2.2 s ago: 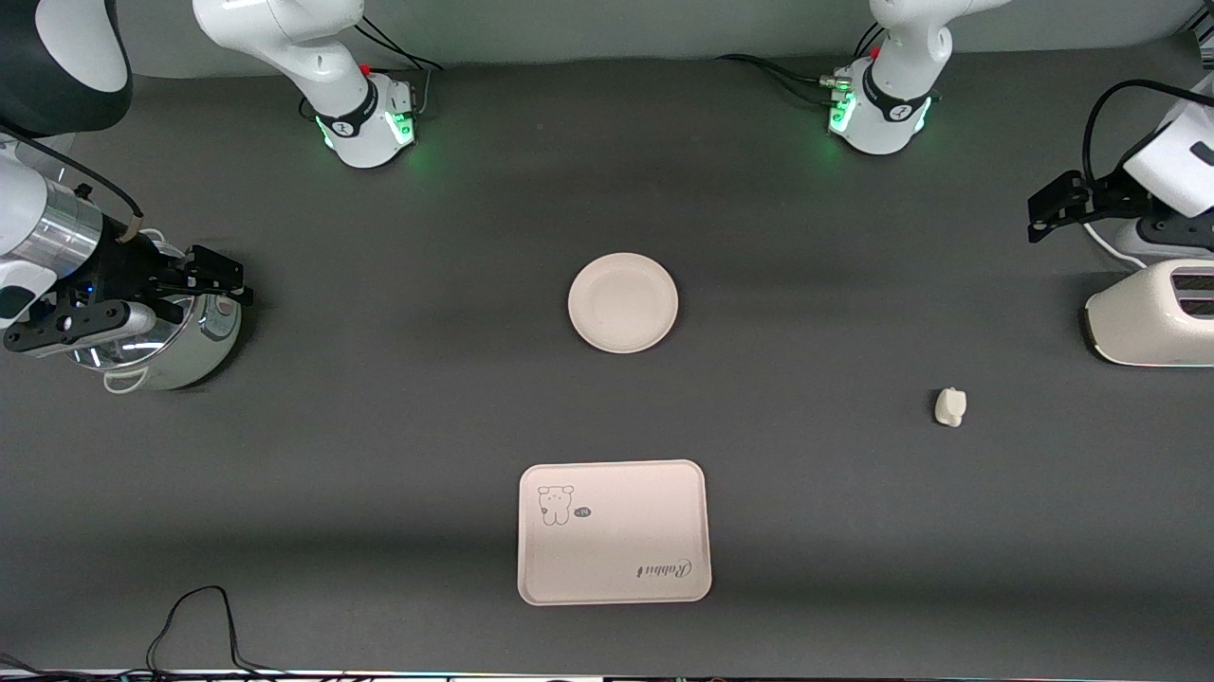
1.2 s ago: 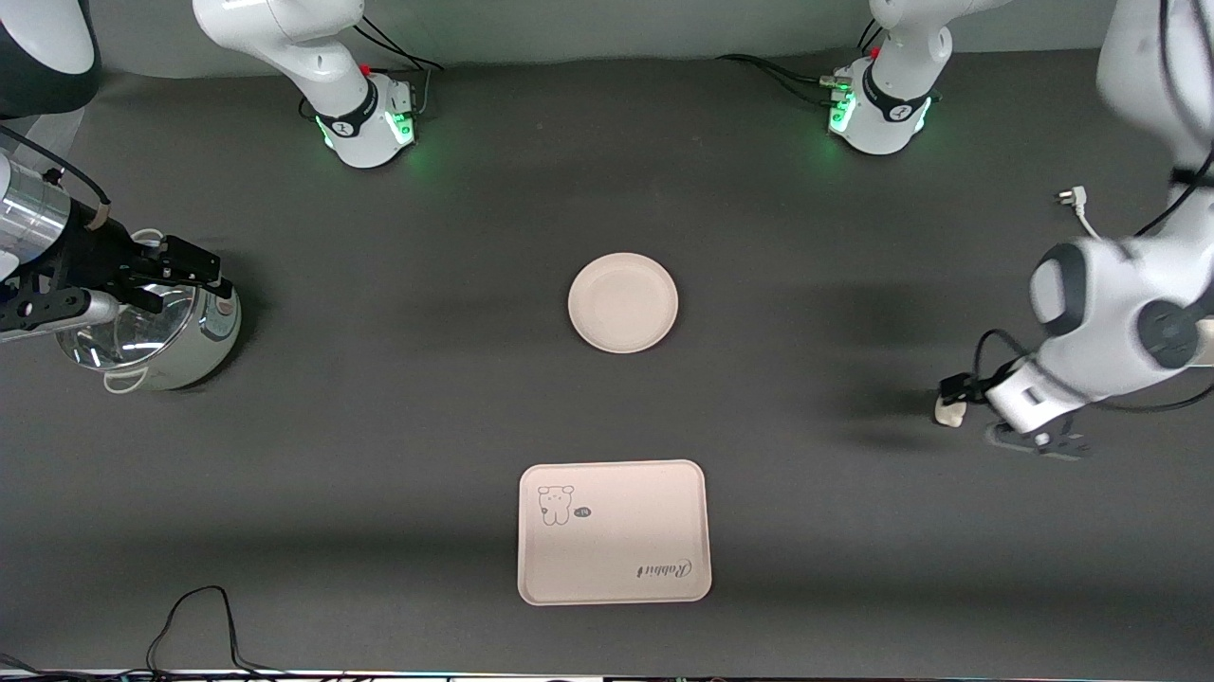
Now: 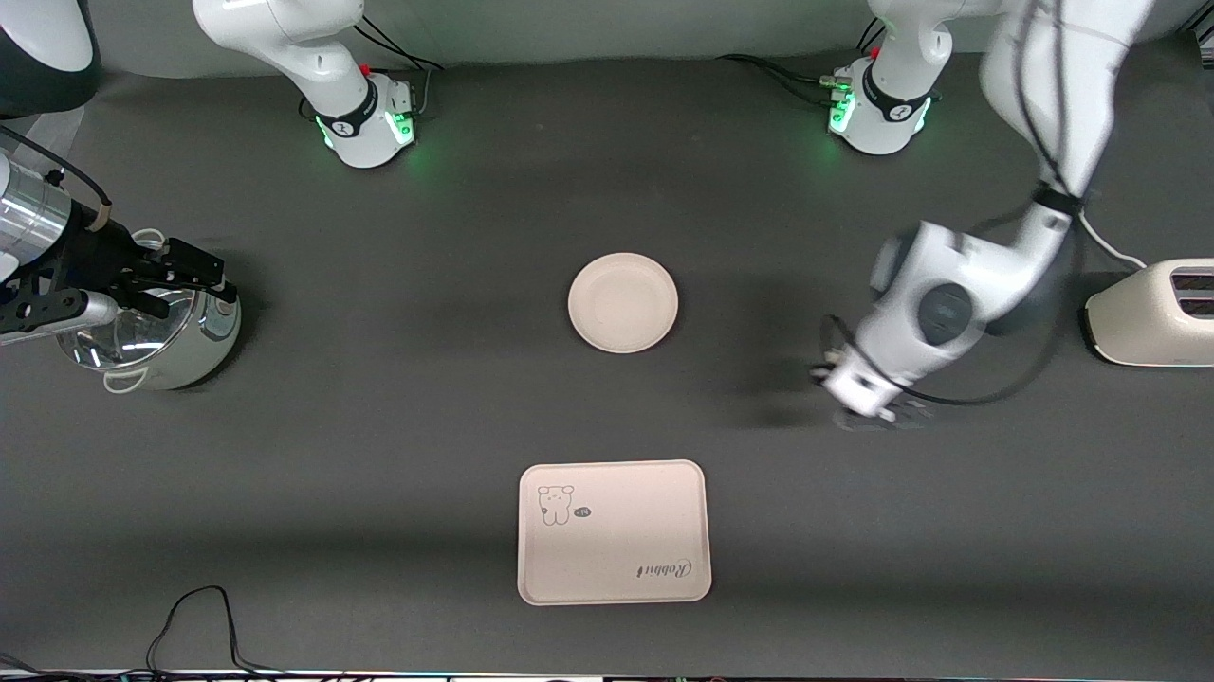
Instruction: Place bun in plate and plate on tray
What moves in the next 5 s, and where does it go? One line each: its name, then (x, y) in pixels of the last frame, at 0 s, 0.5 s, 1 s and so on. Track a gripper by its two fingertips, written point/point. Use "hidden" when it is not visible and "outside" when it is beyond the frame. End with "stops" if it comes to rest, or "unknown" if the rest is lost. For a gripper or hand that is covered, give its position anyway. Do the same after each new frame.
robot's left gripper: (830, 384)/(837, 383) (618, 264)/(623, 263) (620, 295)/(628, 293) (604, 299)/(647, 286) (602, 298)/(648, 285) (681, 329)/(736, 315) (1003, 313)/(1083, 309) (1055, 289)/(1142, 289) (1068, 280)/(1157, 278) (1062, 286)/(1150, 284) (1052, 294)/(1137, 293)
robot's right gripper: (170, 311)/(232, 297) (167, 312)/(229, 299) (170, 314)/(232, 301) (172, 315)/(233, 302) (174, 316)/(235, 303) (189, 319)/(250, 305) (312, 319)/(367, 302) (471, 280)/(525, 269) (526, 281)/(576, 275) (535, 279)/(577, 275) (550, 284)/(585, 283)

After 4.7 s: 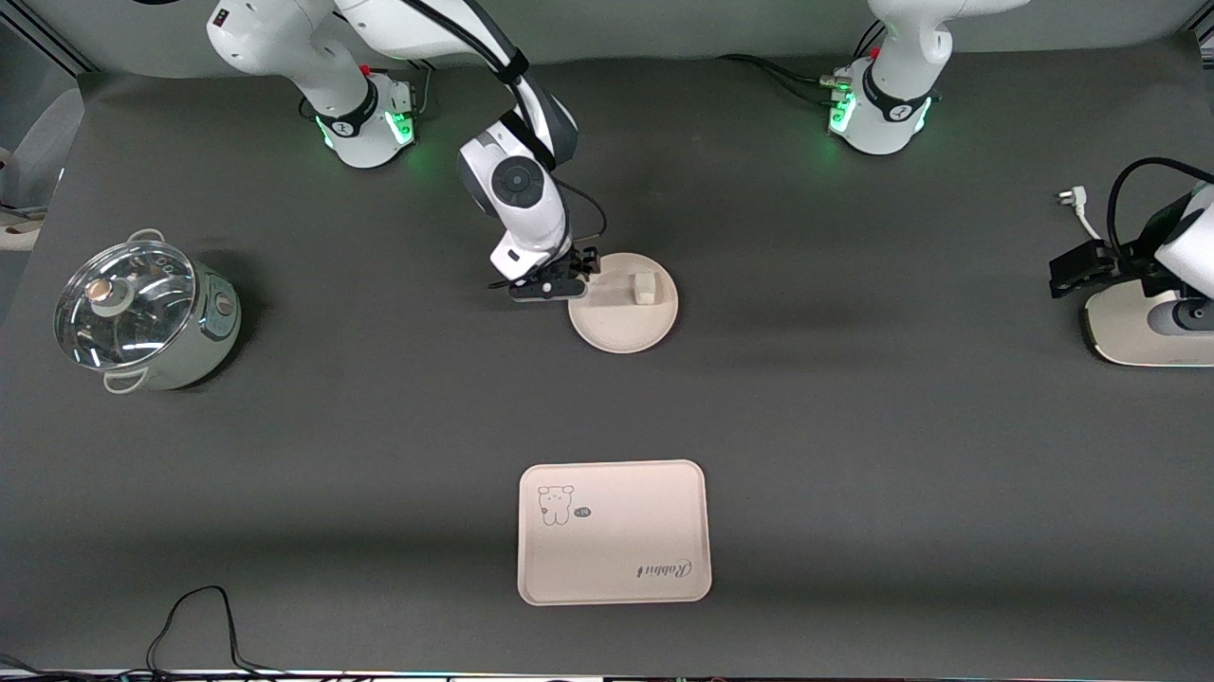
small white bun: (643, 288) (638, 271) (624, 293) (607, 326) (603, 369) (620, 429) (624, 475) (630, 496) stops
round beige plate: (622, 303) (624, 292) (608, 315) (587, 348) (579, 393) (594, 453) (600, 498) (606, 518) stops
robot's left gripper: (1058, 290)/(1143, 289) (1046, 302)/(1130, 301) (1045, 315)/(1127, 314) (1034, 329)/(1114, 328) (1033, 335)/(1112, 335) (1038, 331)/(1118, 331) (1043, 329)/(1124, 328) (1044, 327)/(1125, 325) (1044, 327)/(1125, 325) (1043, 327)/(1125, 326) (1052, 326)/(1136, 325)
robot's right gripper: (543, 279)/(584, 277) (560, 287)/(581, 286) (574, 295)/(577, 295) (546, 325)/(548, 325) (493, 381)/(495, 382) (544, 452)/(546, 453) (544, 491)/(546, 492) (550, 495)/(552, 496) (557, 493)/(561, 495) (538, 498)/(564, 510) (437, 501)/(492, 509)

